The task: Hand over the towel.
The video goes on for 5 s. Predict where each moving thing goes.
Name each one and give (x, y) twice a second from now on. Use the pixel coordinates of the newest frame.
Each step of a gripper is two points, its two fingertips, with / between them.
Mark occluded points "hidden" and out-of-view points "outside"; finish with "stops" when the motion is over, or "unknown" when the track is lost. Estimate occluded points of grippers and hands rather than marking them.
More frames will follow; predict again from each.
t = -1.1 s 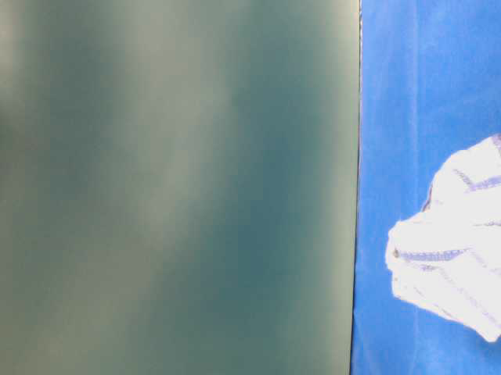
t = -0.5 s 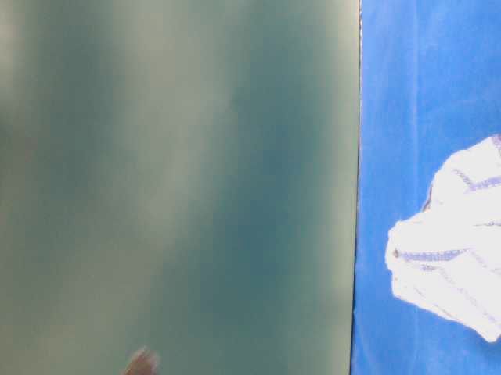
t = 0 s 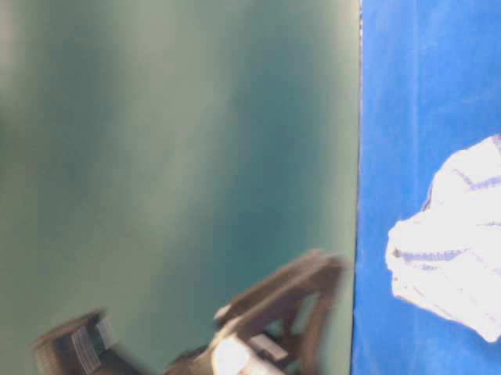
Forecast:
white towel with blue stripes: (466, 242) (470, 241) (437, 234) (345, 231) (238, 229) (146, 227) (138, 243) (130, 260) (129, 275) (133, 275) (137, 272)
left gripper: (341, 259)/(318, 253) (496, 236)/(438, 243) (416, 216)/(396, 222) (294, 216)/(284, 218) (161, 219)/(153, 219) (49, 222)/(43, 218) (45, 224)/(39, 220) (40, 227)/(35, 223) (35, 227)/(31, 223) (36, 228)/(32, 224) (16, 257)/(50, 271)

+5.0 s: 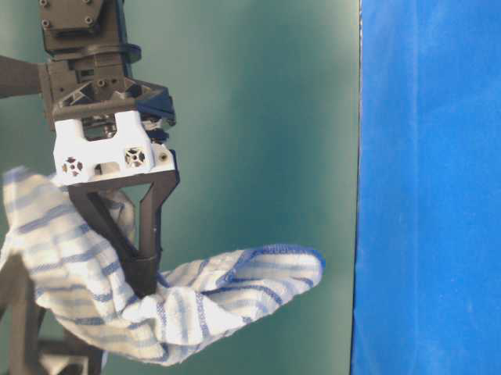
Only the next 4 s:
white towel with blue stripes: (137, 272) (137, 254) (243, 250) (446, 254) (454, 254) (462, 268) (470, 281) stops
left gripper: (16, 255)/(51, 270) (14, 367)/(5, 366) (28, 367)/(19, 366) (31, 367)/(20, 365) (31, 367)/(21, 365) (32, 367)/(22, 365) (32, 367)/(22, 365) (41, 367)/(31, 365) outside
right gripper: (146, 298)/(150, 291) (146, 273)/(152, 267) (261, 262)/(267, 255) (485, 234)/(487, 227) (499, 231)/(499, 222) (325, 193)/(330, 185) (151, 155)/(161, 147) (81, 108)/(95, 116) outside

